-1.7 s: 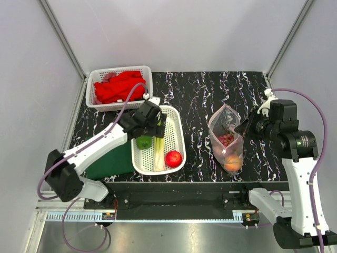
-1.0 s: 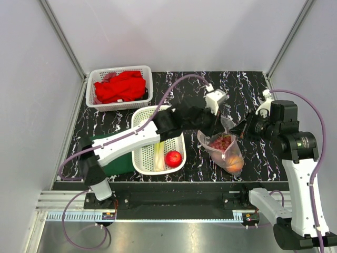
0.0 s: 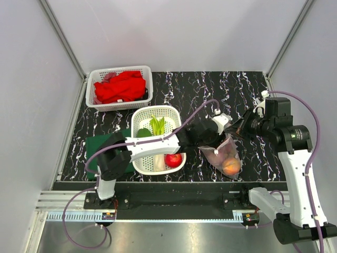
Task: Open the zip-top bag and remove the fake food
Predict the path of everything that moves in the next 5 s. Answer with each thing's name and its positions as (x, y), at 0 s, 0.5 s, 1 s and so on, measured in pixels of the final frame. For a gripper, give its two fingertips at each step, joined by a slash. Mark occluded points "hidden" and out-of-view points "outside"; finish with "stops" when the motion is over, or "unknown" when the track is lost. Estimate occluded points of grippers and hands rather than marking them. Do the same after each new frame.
clear zip-top bag: (222, 153) (225, 154) (226, 151) (226, 148) (224, 147) (225, 144) (225, 144) (225, 144) (221, 143) (221, 145) (222, 151)
red grape bunch: hidden hidden hidden (224, 139) (221, 119) (175, 116) (170, 128) stops
yellow longan bunch: (229, 151) (232, 151) (231, 150) (230, 150) (225, 144) (225, 143) (225, 143) (226, 144) stops
robot's left gripper: (214, 138)/(222, 145) (214, 142)/(223, 151) (217, 144)/(218, 145) (219, 135)/(220, 136) (213, 117)/(215, 118) (159, 114)/(160, 115) (167, 128)/(168, 129) (166, 128)/(179, 129) (214, 119)/(217, 120) (214, 133)/(217, 134) (217, 147)/(223, 150)
robot's right gripper: (226, 131)/(226, 131) (226, 135)/(226, 135) (226, 135)/(226, 135) (231, 134)/(231, 134) (233, 140)/(233, 140) (234, 134)/(234, 134) (234, 134)/(234, 134) (233, 134)/(233, 134) (223, 128)/(223, 128) (225, 128)/(225, 128) (230, 140)/(230, 140)

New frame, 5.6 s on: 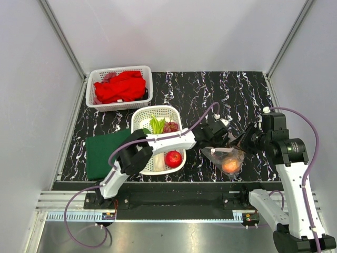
clear zip-top bag: (224, 153) (225, 153) (222, 149) (215, 144) (210, 140) (211, 135) (215, 129) (221, 124) (225, 125) (225, 127) (220, 128)
purple sweet potato: (218, 152) (220, 151) hidden (223, 139) (223, 130) (223, 125) (221, 114) (217, 119) (175, 129) (143, 155) (144, 152)
yellow longan bunch: (232, 150) (231, 149) (224, 146) (212, 148) (207, 143) (210, 136) (215, 134) (221, 131) (226, 130) (227, 131) (222, 131)
orange peach: (230, 164) (230, 163) (226, 159) (216, 155) (209, 155) (207, 152) (211, 150) (218, 146) (219, 147) (221, 150) (221, 151)
robot's left gripper: (211, 149)/(222, 154) (215, 144)/(222, 148) (209, 140)/(217, 144) (217, 140)/(225, 143) (214, 136)/(222, 136) (215, 133)/(224, 135) (219, 113)/(227, 109) (222, 125)/(228, 122) (170, 131)/(178, 132) (139, 157)/(148, 159) (164, 141)/(177, 145)
robot's right gripper: (231, 145)/(231, 145) (231, 149)/(231, 149) (232, 148)/(232, 148) (232, 140)/(232, 140) (232, 133)/(232, 133) (236, 121)/(236, 121) (235, 130)/(235, 130) (235, 116)/(235, 116) (242, 120)/(242, 120) (241, 122)/(241, 122) (232, 124)/(232, 124)

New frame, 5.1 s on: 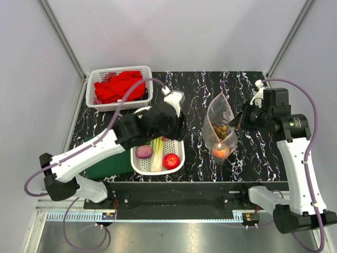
clear zip-top bag: (220, 129) (217, 131) (215, 141) (214, 143) (214, 141) (215, 143) (217, 152) (214, 148) (205, 136) (209, 137) (213, 139)
yellow longan bunch: (221, 131) (217, 132) (215, 138) (215, 141) (216, 143) (218, 145) (220, 148) (217, 146) (210, 140) (211, 140) (213, 140)
orange peach: (221, 151) (220, 153) (219, 156) (218, 157) (218, 157) (219, 159) (221, 162) (217, 159) (207, 154) (210, 153) (213, 153)
robot's left gripper: (179, 128)/(187, 131) (219, 118)/(220, 118) (218, 128)/(218, 128) (211, 129)/(213, 128) (215, 123)/(218, 122) (213, 138)/(218, 137) (210, 151)/(216, 152) (211, 148)/(220, 150) (204, 128)/(213, 129) (204, 130)/(215, 131) (206, 128)/(216, 127)
robot's right gripper: (230, 125)/(230, 125) (227, 124)/(227, 124) (220, 125)/(220, 125) (217, 126)/(217, 126) (215, 126)/(215, 126) (216, 128)/(216, 128) (225, 137)/(225, 137) (226, 139)/(226, 139) (218, 120)/(218, 120) (220, 127)/(220, 127) (221, 128)/(221, 128)

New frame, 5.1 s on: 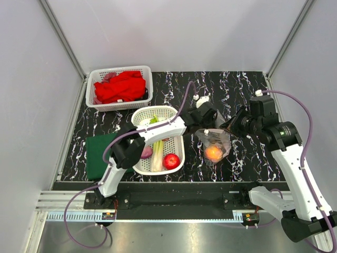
clear zip-top bag: (214, 139) (213, 138) (216, 136) (214, 134) (206, 134) (207, 141) (207, 139) (207, 136) (210, 139) (217, 140) (224, 141)
yellow longan bunch: (214, 140) (214, 139) (218, 137) (216, 135) (206, 137) (204, 145) (207, 131) (210, 118) (206, 108) (188, 124) (171, 141)
orange peach: (213, 153) (213, 150) (217, 149) (215, 148) (205, 153) (205, 161) (204, 156) (202, 152) (204, 151) (213, 156) (223, 160)
robot's left gripper: (207, 128)/(214, 128) (205, 127)/(213, 127) (212, 126)/(217, 125) (210, 124)/(210, 124) (202, 127)/(202, 127) (200, 135)/(200, 135) (215, 124)/(215, 124) (204, 113)/(204, 113) (188, 75)/(188, 75) (165, 110)/(165, 110) (167, 128)/(167, 128)
robot's right gripper: (222, 128)/(222, 128) (221, 129)/(221, 129) (221, 126)/(221, 126) (221, 126)/(221, 126) (228, 124)/(228, 124) (226, 122)/(226, 122) (224, 129)/(224, 129) (228, 127)/(228, 127) (236, 134)/(236, 134) (244, 128)/(244, 128) (240, 131)/(240, 131)

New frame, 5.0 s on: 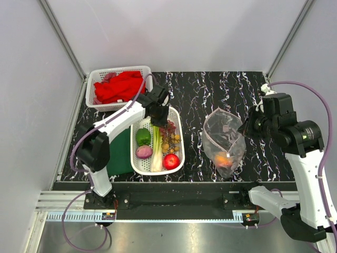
clear zip-top bag: (224, 141) (217, 136) (215, 136) (217, 142) (216, 144) (213, 144) (207, 144) (203, 145) (209, 151) (208, 145) (206, 141)
orange peach: (223, 160) (212, 148) (210, 147) (218, 153) (224, 158) (223, 159) (213, 155) (203, 151) (210, 159) (211, 158) (211, 150)
robot's left gripper: (167, 128)/(167, 128) (161, 117)/(175, 119) (214, 118)/(218, 119) (217, 125)/(218, 125) (209, 129)/(212, 130) (212, 122)/(215, 120) (206, 127)/(208, 126) (204, 136)/(208, 136) (200, 140)/(211, 142) (199, 140)/(211, 143) (197, 131)/(209, 132)
robot's right gripper: (240, 131)/(240, 131) (234, 132)/(234, 132) (229, 129)/(229, 129) (224, 126)/(224, 126) (219, 127)/(219, 127) (214, 127)/(214, 127) (210, 120)/(210, 120) (211, 136)/(211, 136) (214, 130)/(214, 130) (211, 128)/(211, 128) (209, 119)/(209, 119)

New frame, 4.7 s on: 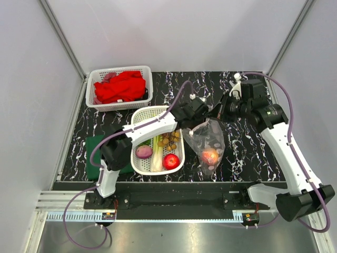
clear zip-top bag: (206, 141) (207, 142) (212, 148) (207, 138) (205, 133) (208, 135) (211, 137) (213, 137) (216, 139) (211, 138) (204, 137)
orange peach: (210, 156) (212, 149) (213, 159) (210, 148) (208, 141) (211, 139) (213, 137) (217, 136) (223, 137) (214, 136) (203, 135)
robot's left gripper: (195, 133)/(207, 134) (201, 134)/(212, 136) (208, 143)/(218, 145) (203, 139)/(214, 141) (202, 128)/(212, 129) (204, 134)/(213, 135) (200, 129)/(214, 131) (204, 130)/(219, 130) (217, 132)/(226, 132) (216, 131)/(222, 132) (212, 124)/(212, 124)
robot's right gripper: (207, 117)/(207, 117) (211, 129)/(211, 129) (213, 131)/(213, 131) (210, 124)/(210, 124) (209, 126)/(209, 126) (214, 129)/(214, 129) (214, 124)/(214, 124) (214, 125)/(214, 125) (215, 131)/(215, 131) (217, 133)/(217, 133) (221, 136)/(221, 136)

